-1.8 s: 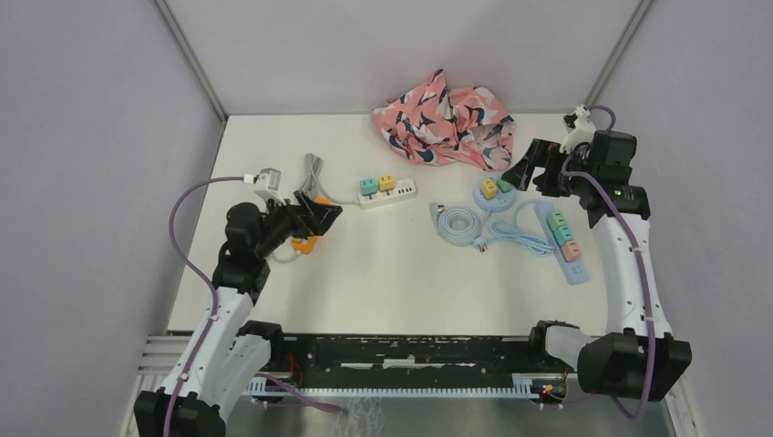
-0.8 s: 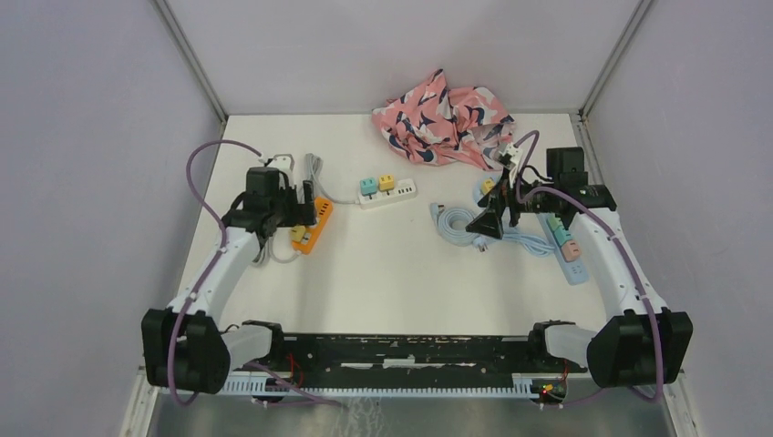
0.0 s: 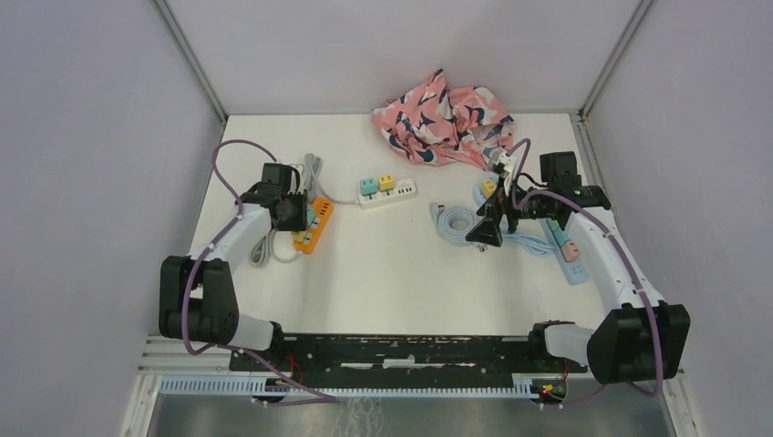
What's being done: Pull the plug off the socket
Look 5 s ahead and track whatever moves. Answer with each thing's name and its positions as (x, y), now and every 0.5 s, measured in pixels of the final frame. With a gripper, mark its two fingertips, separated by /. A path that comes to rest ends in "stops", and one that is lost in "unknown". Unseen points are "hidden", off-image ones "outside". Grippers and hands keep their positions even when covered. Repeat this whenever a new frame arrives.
orange power strip: (313, 226) (331, 230) (383, 257) (418, 282) (430, 285) stops
teal plug: (309, 217) (327, 220) (380, 247) (416, 271) (429, 275) stops
yellow plug: (298, 233) (316, 236) hidden hidden (409, 282) stops
robot's left gripper: (297, 228)/(307, 228) (310, 229)/(319, 230) (369, 249)/(377, 254) (402, 274)/(407, 282) (416, 265)/(428, 291) (397, 247)/(415, 280) (393, 258)/(411, 288) (394, 268)/(409, 298) (395, 270)/(409, 299) (397, 267)/(409, 289) (411, 273)/(415, 281)
robot's right gripper: (466, 236)/(477, 213) (466, 237)/(476, 214) (465, 239)/(474, 216) (465, 239)/(474, 216) (466, 241)/(473, 215) (465, 247)/(468, 216) (452, 262)/(445, 227) (440, 282)/(428, 250) (438, 286)/(428, 258) (427, 277)/(425, 270) (427, 278)/(424, 269)

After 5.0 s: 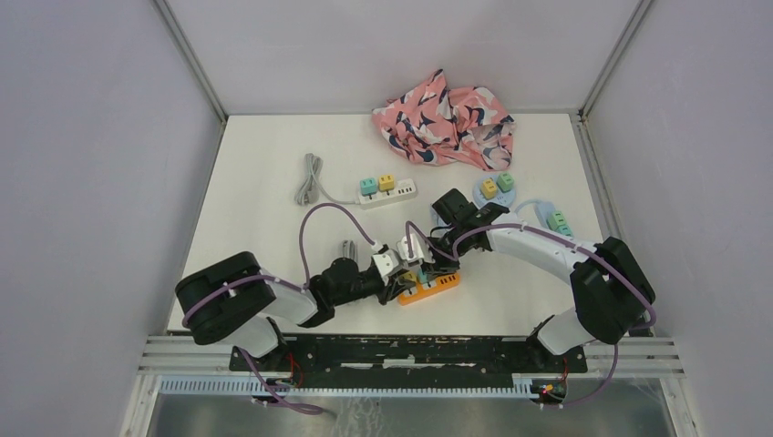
teal plug: (425, 278) (425, 276) (427, 276) (429, 275) (430, 276) (430, 276) (432, 274) (433, 272) (434, 271) (437, 266) (440, 261)
robot's left gripper: (412, 274)/(415, 281) (412, 273)/(416, 281) (413, 273)/(417, 281) (415, 273)/(418, 281) (415, 273)/(419, 281) (415, 274)/(419, 282) (415, 274)/(419, 282) (417, 274)/(421, 282) (416, 272)/(420, 280) (410, 265)/(420, 285) (403, 246)/(419, 276)
robot's right gripper: (427, 277)/(424, 269) (426, 277)/(423, 269) (427, 278)/(424, 270) (432, 278)/(428, 270) (432, 276)/(430, 268) (430, 278)/(427, 270) (429, 279)/(426, 271) (430, 279)/(426, 271) (441, 275)/(438, 267) (442, 271)/(438, 263) (442, 262)/(439, 254)

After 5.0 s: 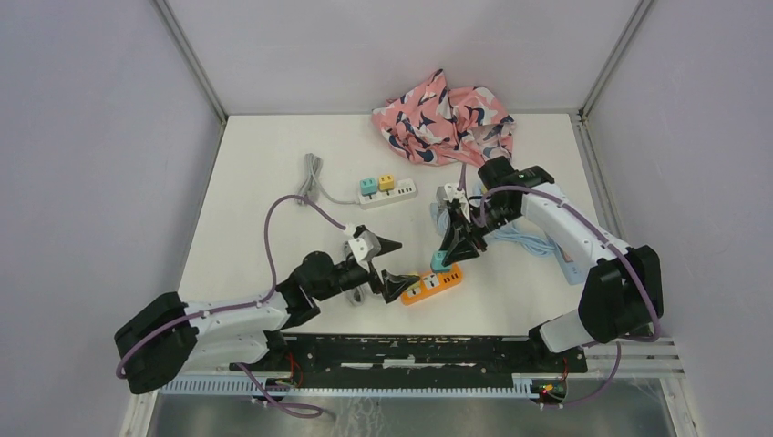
teal plug: (440, 261) (432, 250) (428, 243) (428, 243) (428, 243) (415, 240) (350, 224) (328, 226) (314, 220) (308, 216) (308, 216)
robot's left gripper: (403, 246)/(419, 276) (400, 236)/(417, 260) (397, 234)/(410, 248) (406, 241)/(416, 251) (423, 241)/(426, 248) (417, 246)/(418, 248) (346, 230)/(347, 227) (325, 232)/(325, 228) (307, 228)/(311, 213) (295, 236)/(303, 209) (290, 231)/(299, 206)
robot's right gripper: (442, 261)/(439, 254) (433, 242)/(432, 237) (430, 237)/(429, 233) (429, 238)/(428, 234) (428, 238)/(428, 235) (431, 244)/(430, 234) (433, 247)/(433, 234) stops

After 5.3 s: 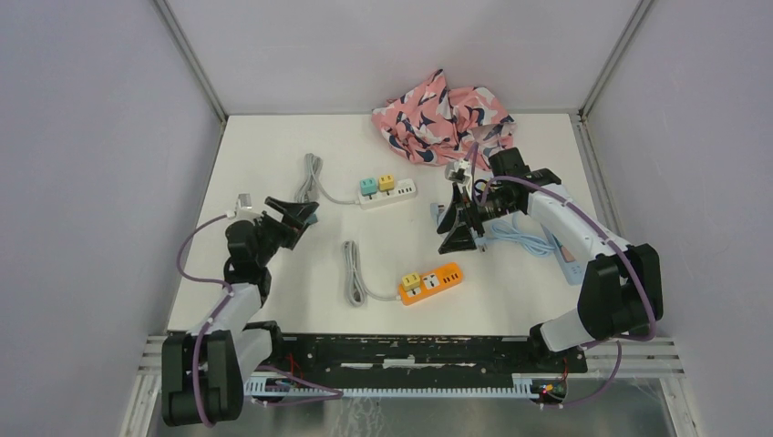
orange power strip: (431, 284) (431, 284) (431, 284) (431, 284) (432, 285) (434, 285) (444, 282) stops
yellow plug: (412, 281) (412, 281) (412, 281) hidden hidden hidden (424, 275) stops
robot's left gripper: (308, 222)/(317, 204) (343, 208)/(358, 213) (346, 212)/(360, 222) (354, 218)/(367, 228) (359, 223)/(371, 235) (367, 237)/(379, 254) (399, 267)/(410, 300) (414, 267)/(424, 299) (421, 274)/(427, 291) stops
robot's right gripper: (439, 249)/(438, 231) (442, 254)/(439, 233) (446, 270)/(439, 244) (426, 293)/(417, 267) (411, 296)/(403, 275) (413, 286)/(410, 277) (426, 277)/(424, 268) stops

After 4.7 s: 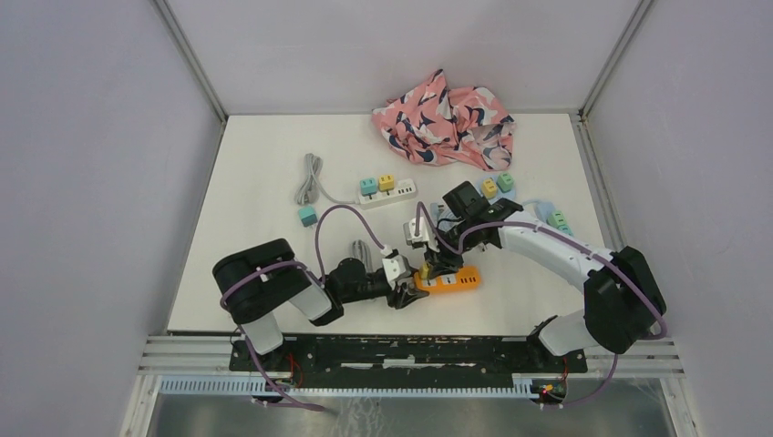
yellow plug: (428, 272) (428, 275) (429, 274) (426, 273) (424, 271) (422, 269) (428, 255) (431, 243) (429, 238) (426, 232) (424, 228)
robot's left gripper: (423, 274)/(429, 291) (424, 276)/(430, 293) (425, 276)/(430, 293) (424, 274)/(429, 291) (423, 274)/(428, 290) (419, 274)/(426, 290) (409, 263)/(423, 287) (394, 239)/(415, 263) (383, 233)/(407, 253) (384, 230)/(410, 249) (389, 231)/(417, 245)
robot's right gripper: (428, 274)/(426, 266) (427, 279)/(425, 270) (427, 278)/(425, 270) (426, 276)/(424, 268) (426, 274)/(425, 266) (420, 276)/(418, 268) (432, 259)/(431, 251) (431, 241)/(431, 235) (429, 231)/(429, 226) (426, 225)/(427, 222) (422, 229)/(424, 230)

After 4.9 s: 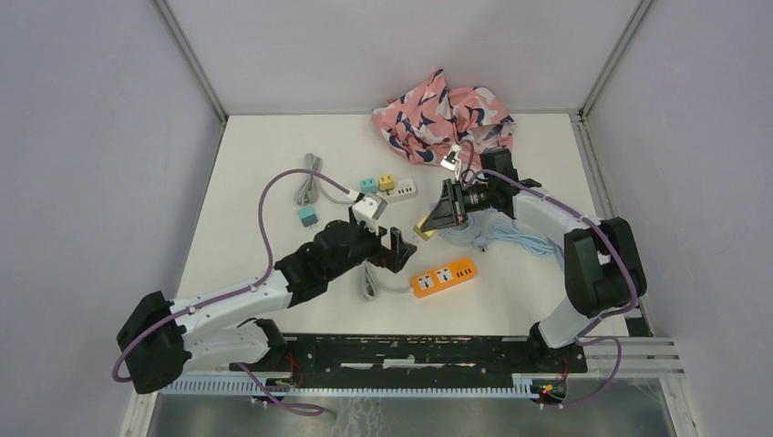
yellow plug: (424, 228) hidden hidden hidden (328, 220) (291, 220) hidden (292, 226) hidden hidden hidden
robot's left gripper: (387, 231)/(415, 246) (400, 225)/(429, 236) (418, 233)/(430, 239) (390, 240)/(403, 245) (314, 230)/(326, 225) (287, 234)/(295, 224) (284, 231)/(292, 220) (278, 237)/(296, 214) (279, 232)/(297, 206) (305, 225)/(321, 203) (332, 224)/(346, 209)

